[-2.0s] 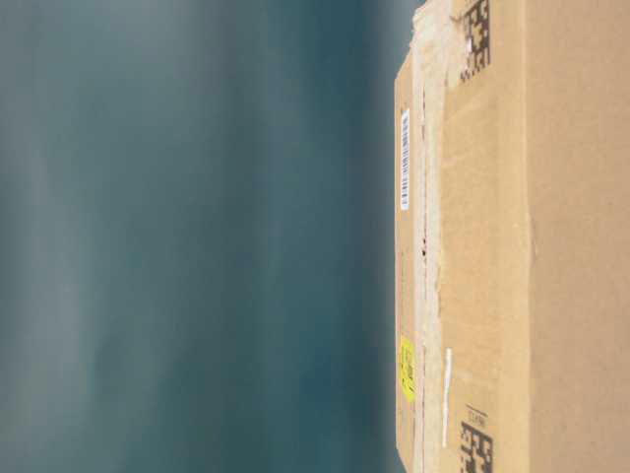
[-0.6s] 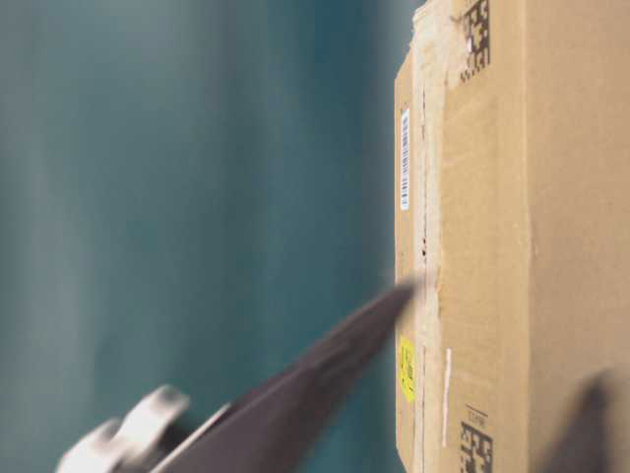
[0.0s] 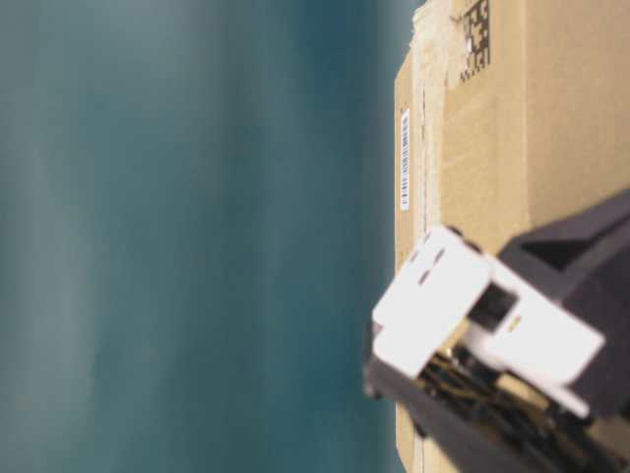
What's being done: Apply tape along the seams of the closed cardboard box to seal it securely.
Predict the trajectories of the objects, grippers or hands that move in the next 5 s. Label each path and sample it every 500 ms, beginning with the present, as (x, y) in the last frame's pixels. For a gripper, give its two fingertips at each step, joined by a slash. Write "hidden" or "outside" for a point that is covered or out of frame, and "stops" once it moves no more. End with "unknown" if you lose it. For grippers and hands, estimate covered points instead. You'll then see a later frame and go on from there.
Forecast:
brown tape strip: hidden hidden hidden hidden hidden (415, 212) (419, 218) (421, 222) (418, 223) (419, 228) (422, 233)
left gripper: outside outside outside outside outside (359, 251)/(372, 252) (377, 265)/(391, 265) (389, 276)/(403, 276) (383, 278)/(396, 279) (391, 285)/(405, 286) (382, 272)/(411, 296)
right gripper: outside outside outside outside outside outside outside (198, 83)/(215, 81) (270, 187)/(291, 180) (364, 242)/(386, 244) (379, 246)/(399, 248)

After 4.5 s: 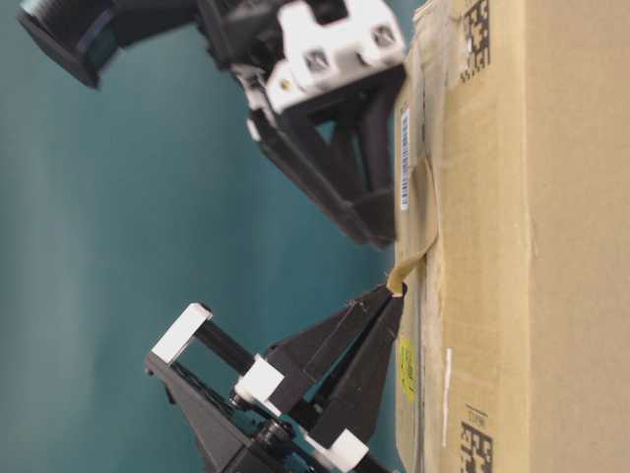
brown tape strip: (419, 228) (422, 233) (424, 237) (426, 242) (426, 247) (425, 250) stops
left gripper: (391, 285)/(405, 286) (382, 272)/(411, 296) (374, 260)/(418, 305) (365, 247)/(424, 315) (375, 254)/(430, 320) (384, 261)/(434, 324) (385, 267)/(435, 328) (370, 278)/(422, 336) (279, 285)/(340, 325) (242, 289)/(276, 306) (303, 254)/(317, 260)
right gripper: (364, 242)/(386, 244) (379, 246)/(399, 248) (393, 250)/(413, 252) (407, 254)/(426, 255) (410, 252)/(428, 254) (412, 250)/(429, 253) (413, 250)/(431, 253) (409, 245)/(426, 248) (377, 223)/(394, 224) (327, 226)/(341, 224) (336, 254)/(349, 254)

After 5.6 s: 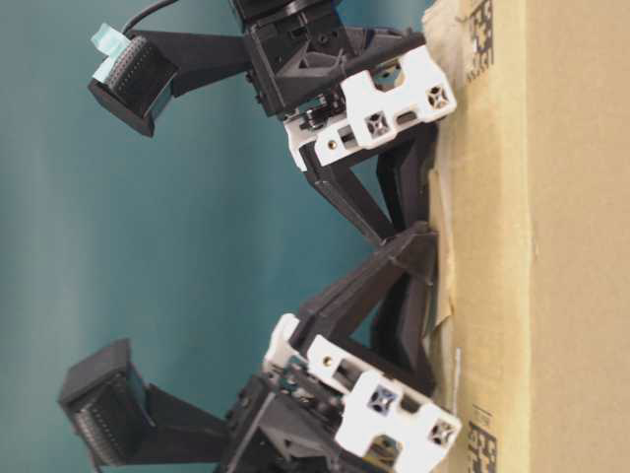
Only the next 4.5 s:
left gripper: (421, 224)/(433, 232) (425, 276)/(433, 282) (425, 309)/(435, 315) (386, 292)/(401, 300) (435, 251)/(448, 260) (441, 258)/(454, 266) (443, 300)/(461, 307) (442, 308)/(460, 315) outside outside
right gripper: (411, 270)/(425, 272) (421, 260)/(432, 259) (423, 202)/(433, 202) (363, 204)/(375, 201) (419, 277)/(432, 277) (430, 274)/(446, 273) (439, 225)/(453, 221) (440, 189)/(454, 184) outside outside

